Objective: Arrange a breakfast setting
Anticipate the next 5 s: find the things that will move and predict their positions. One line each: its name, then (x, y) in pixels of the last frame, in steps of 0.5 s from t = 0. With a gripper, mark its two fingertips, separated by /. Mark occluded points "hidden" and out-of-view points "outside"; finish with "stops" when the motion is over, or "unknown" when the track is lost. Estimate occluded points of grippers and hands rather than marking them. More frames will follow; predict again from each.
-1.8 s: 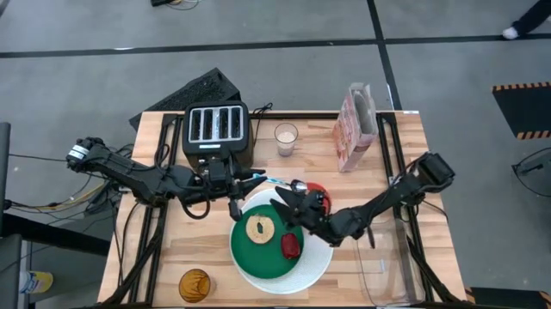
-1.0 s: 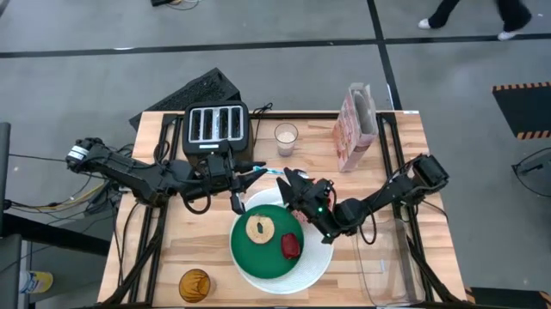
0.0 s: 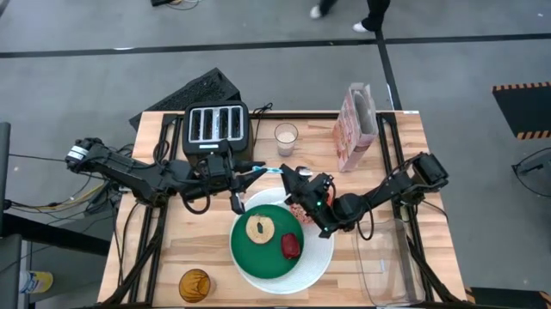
spoon with blue striped handle: (285, 171) (290, 171) (294, 176) (311, 179) (327, 181) (334, 191) (338, 201) (344, 210) (352, 204) (359, 189) (366, 178)
robot's left gripper: (266, 163)/(267, 167) (265, 163)/(266, 167) (265, 161)/(267, 172) (262, 159)/(264, 171) (263, 160)/(265, 172) (260, 153)/(264, 164) stops
robot's right gripper: (283, 166)/(281, 168) (284, 167)/(283, 168) (286, 168)/(285, 169) (307, 169)/(306, 169) (321, 176)/(319, 174) (327, 189)/(327, 187) (332, 206)/(333, 204) (335, 212)/(335, 210) (345, 211)/(346, 208) (354, 184)/(353, 181) (357, 178)/(357, 175)

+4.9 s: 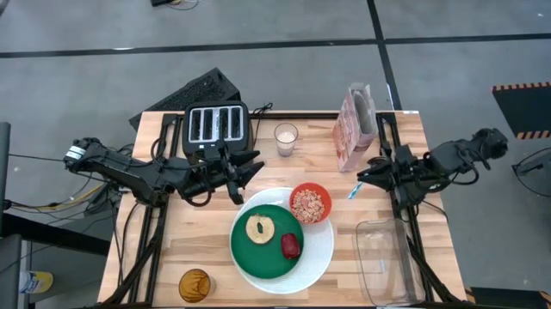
spoon with blue striped handle: (364, 179) (373, 174) (371, 181) (362, 192) (354, 197) (345, 205) (331, 217) (319, 232) (314, 248) (315, 260) (314, 258)
robot's left gripper: (260, 152)/(264, 162) (260, 152)/(264, 161) (260, 152)/(264, 162) (260, 152)/(264, 162) (260, 152)/(264, 162) (260, 153)/(264, 163) (260, 154)/(264, 163) (261, 156)/(265, 166) (263, 161)/(266, 171) (265, 165)/(267, 176) (265, 166)/(267, 178)
robot's right gripper: (358, 179)/(357, 175) (369, 165)/(368, 161) (362, 185)/(360, 183) (356, 191)/(354, 190) (347, 199)/(346, 199) (340, 205)/(339, 205) (325, 218)/(325, 218) (315, 232)/(315, 233) (307, 248)/(308, 250) (309, 261)/(310, 263) (309, 258)/(310, 260)

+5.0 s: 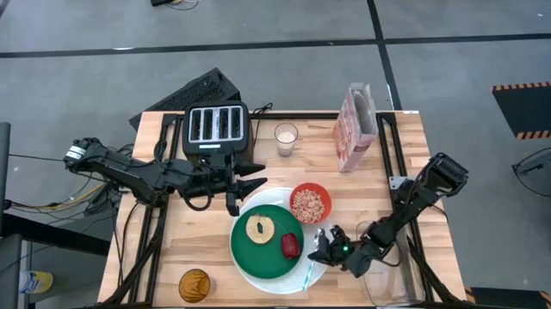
robot's left gripper: (265, 166)/(267, 178) (266, 168)/(267, 179) (266, 170)/(267, 181) (266, 171)/(267, 183) (259, 168)/(259, 180) (245, 163)/(245, 175) (207, 162)/(205, 174) (188, 166)/(185, 177) (194, 178)/(191, 188) (209, 191)/(207, 201) (211, 203)/(207, 213)
robot's right gripper: (309, 258)/(310, 260) (310, 254)/(312, 256) (310, 253)/(312, 254) (310, 249)/(312, 250) (309, 251)/(312, 252) (305, 253)/(311, 257) (290, 241)/(290, 245) (294, 208)/(289, 211) (292, 192)/(286, 195) (303, 174)/(295, 174) (313, 169)/(304, 169)

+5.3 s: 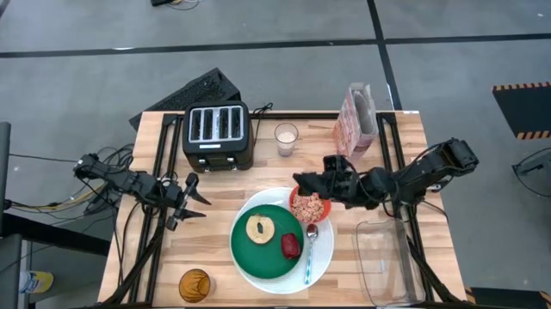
robot's left gripper: (211, 206)/(206, 216) (211, 204)/(207, 215) (211, 204)/(207, 214) (212, 200)/(209, 211) (212, 199)/(209, 210) (212, 199)/(209, 210) (213, 197)/(210, 208) stops
robot's right gripper: (303, 172)/(295, 174) (375, 165)/(360, 160) (433, 166)/(417, 160) (442, 170)/(432, 160) (370, 157)/(365, 150) (345, 165)/(344, 158) (338, 179)/(337, 172) (337, 188)/(337, 182) stops

